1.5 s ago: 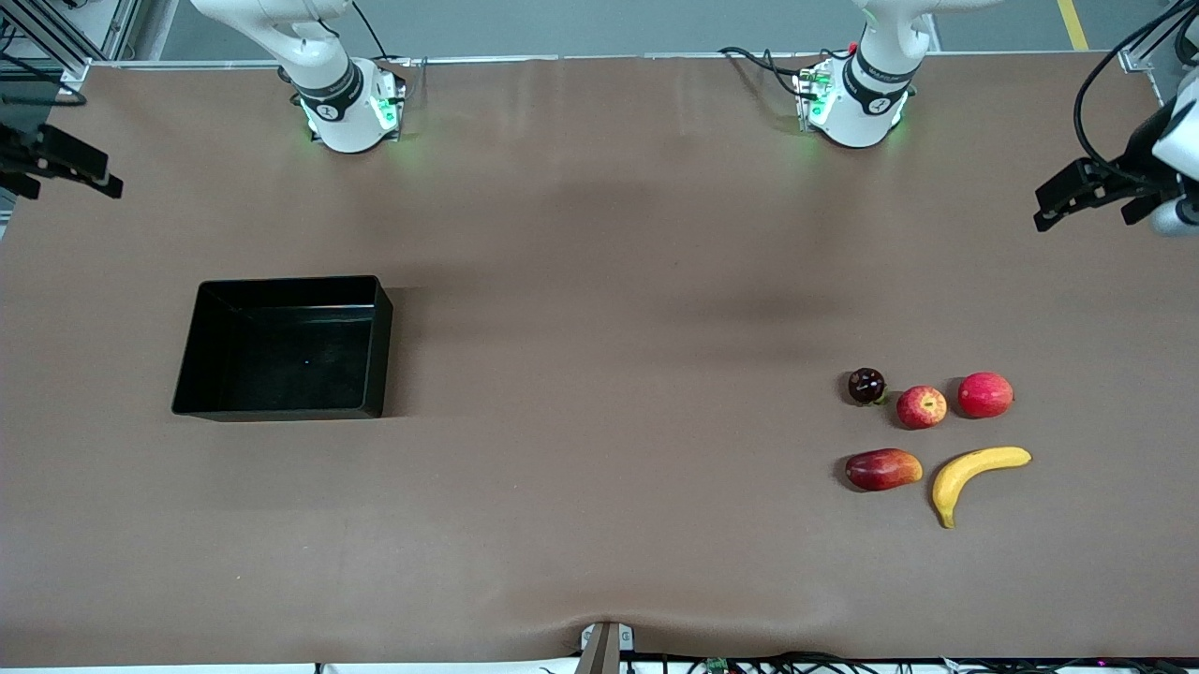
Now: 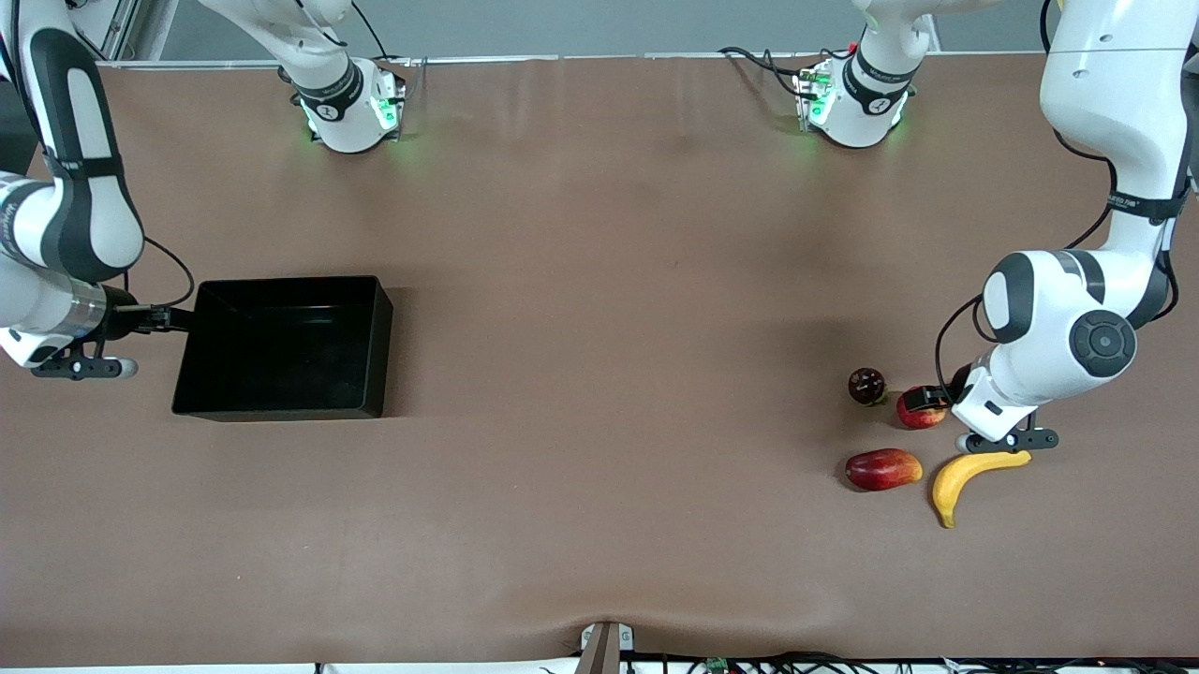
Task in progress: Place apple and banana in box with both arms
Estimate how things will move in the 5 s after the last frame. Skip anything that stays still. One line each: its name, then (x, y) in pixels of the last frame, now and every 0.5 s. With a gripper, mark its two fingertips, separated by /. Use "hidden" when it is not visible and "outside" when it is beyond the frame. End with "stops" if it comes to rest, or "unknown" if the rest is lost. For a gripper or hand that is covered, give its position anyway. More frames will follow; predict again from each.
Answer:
black box: (285, 348) (285, 348) (289, 345) (311, 323) (407, 316) (549, 324) (613, 334) (626, 337) stops
red-yellow apple: (922, 406) (922, 406) (923, 410) (953, 412) (954, 406) (930, 396) (896, 388) (868, 383) (807, 365) (714, 336) (673, 331)
robot's left gripper: (911, 407)/(963, 403) (899, 408)/(949, 404) (905, 410)/(942, 408) (934, 419)/(975, 417) (947, 409)/(992, 408) (921, 395)/(967, 390) (869, 388)/(913, 379) (850, 383)/(893, 375) (790, 363)/(835, 358) (685, 334)/(726, 328) (651, 330)/(688, 324)
robot's right gripper: (147, 329)/(199, 329) (187, 334)/(220, 333) (205, 335)/(208, 335) (201, 314)/(204, 313) (315, 301)/(318, 301) (457, 307)/(461, 307) (534, 312)/(538, 312) (483, 297)/(521, 302) (305, 273)/(365, 292) (131, 249)/(200, 266) (57, 225)/(130, 234)

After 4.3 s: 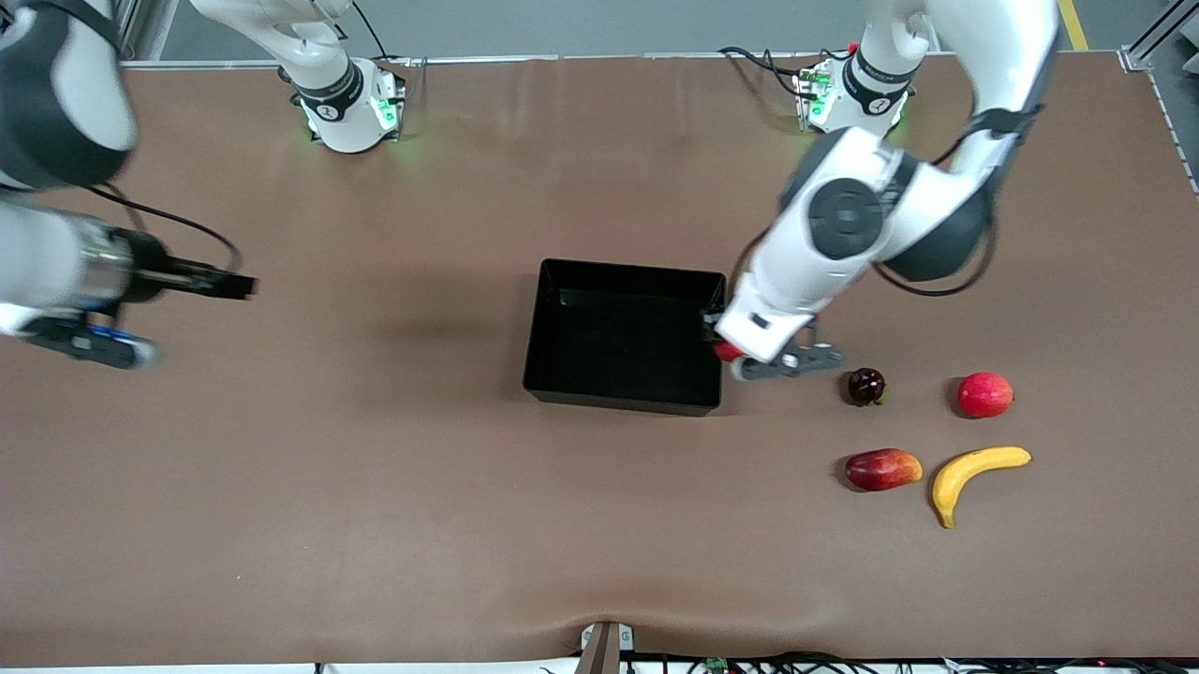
red-yellow apple: (736, 339) (673, 331) hidden hidden (671, 320) stops
robot's left gripper: (715, 338)/(757, 333) (655, 333)/(692, 327) (650, 325)/(685, 320) (652, 322)/(687, 317) (653, 329)/(704, 321) (761, 362)/(822, 357) (883, 410)/(944, 421) (918, 435)/(971, 460) (946, 446)/(995, 480) (947, 449)/(981, 474) (990, 473)/(1008, 490)
robot's right gripper: (188, 267)/(252, 284) (80, 225)/(152, 238) (30, 223)/(104, 232) (23, 200)/(101, 205) (4, 210)/(86, 209) (11, 209)/(93, 207) (10, 208)/(92, 207) (1, 206)/(82, 206) outside/(79, 206) outside/(68, 214) outside/(55, 219)

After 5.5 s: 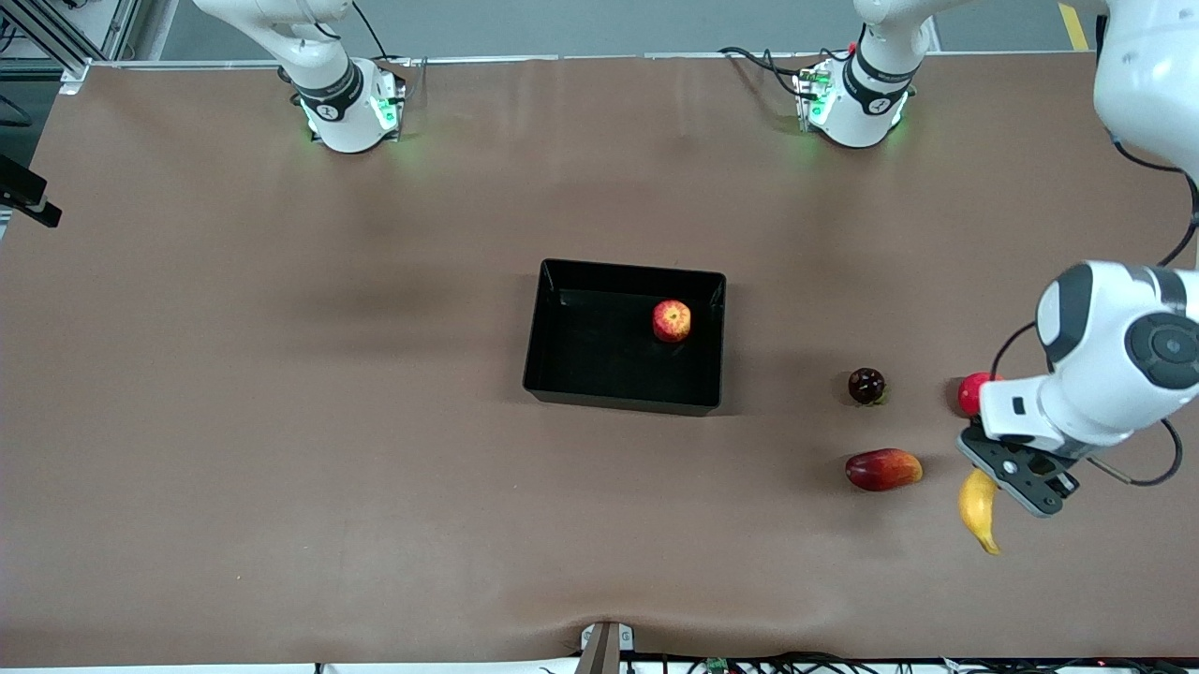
yellow banana: (989, 489) (883, 449) (739, 378) (658, 343) (608, 326) (594, 329) (590, 332) stops
robot's left gripper: (979, 464)/(1000, 482) (866, 417)/(889, 429) (718, 359)/(741, 364) (625, 311)/(646, 313) (582, 307)/(602, 311) (576, 317)/(595, 320) (573, 325)/(591, 329) (567, 326)/(593, 331) (579, 343)/(634, 348) (680, 348)/(748, 341) (810, 347)/(885, 338)
robot's right gripper: outside/(55, 220) outside/(55, 220) outside/(57, 220) outside/(54, 220) outside/(67, 220) (4, 223)/(90, 220) stops

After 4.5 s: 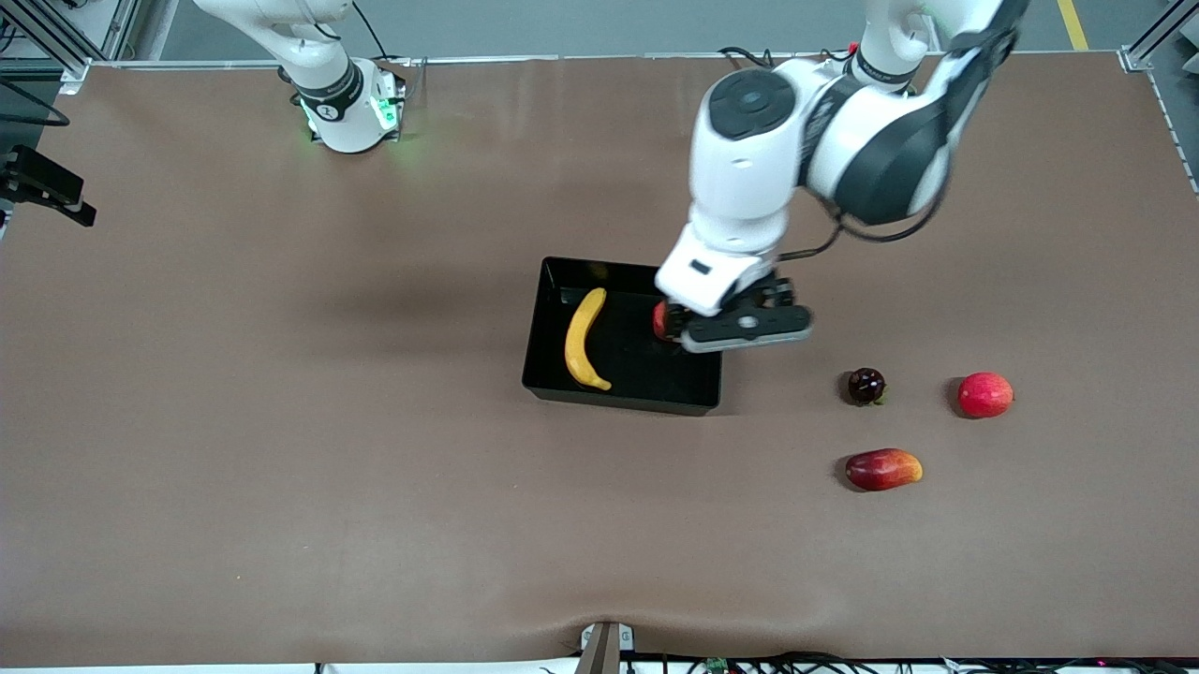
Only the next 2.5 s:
robot's left gripper: (688, 348)/(756, 340) (822, 346)/(897, 338) (954, 327)/(1035, 329) (978, 258)/(1058, 264) (973, 191)/(1053, 189) (997, 194)/(1078, 190)

